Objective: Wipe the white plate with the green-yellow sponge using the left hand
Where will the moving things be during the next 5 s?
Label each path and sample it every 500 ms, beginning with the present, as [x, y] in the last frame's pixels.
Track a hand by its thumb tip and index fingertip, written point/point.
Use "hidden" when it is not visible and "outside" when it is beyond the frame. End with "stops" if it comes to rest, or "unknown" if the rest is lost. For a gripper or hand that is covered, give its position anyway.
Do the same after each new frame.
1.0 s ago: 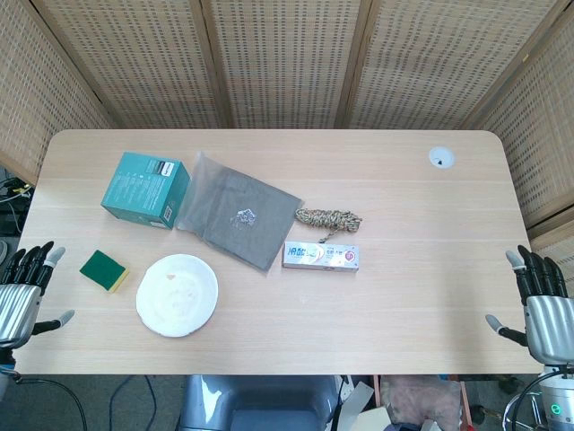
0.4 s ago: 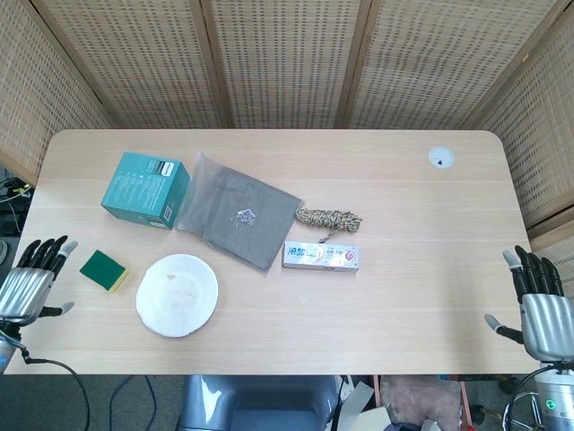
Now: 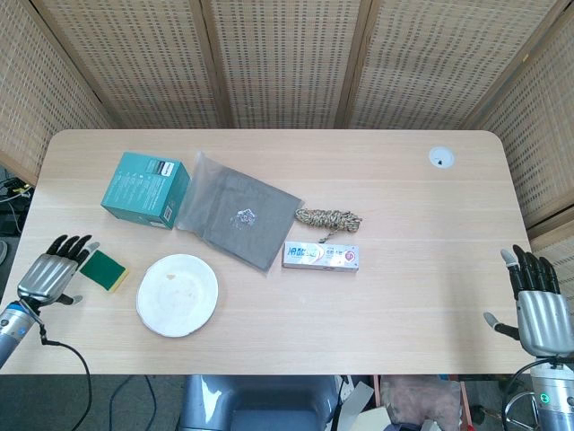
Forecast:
green-yellow sponge: [104, 271] [104, 271] [106, 271] [117, 267] [169, 280] [172, 281] [175, 286] [169, 274] [171, 283] [174, 284] [171, 275]
left robot hand: [82, 297]/[98, 243] [98, 297]/[110, 253] [107, 291]/[117, 254] [117, 285]/[124, 249] [166, 298]/[176, 263] [171, 296]/[178, 263] [174, 300]/[180, 267] [166, 290]/[173, 256] [170, 298]/[177, 264] [173, 299]/[179, 265] [170, 293]/[180, 257]

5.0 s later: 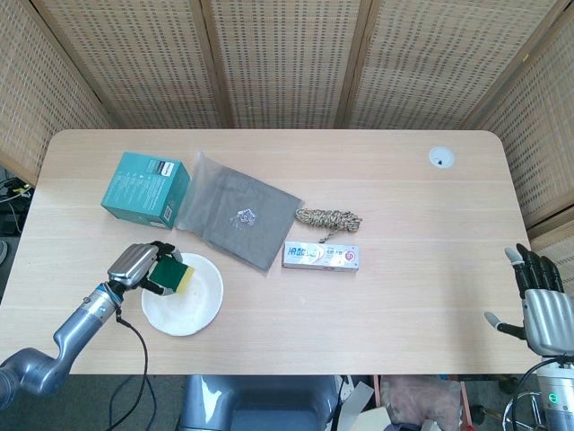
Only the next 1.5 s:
green-yellow sponge: [171, 275] [183, 286] [184, 282] [138, 255]
left robot hand: [170, 293]/[180, 257] [180, 303]/[194, 269] [181, 299]/[195, 264] [139, 272]/[147, 237]

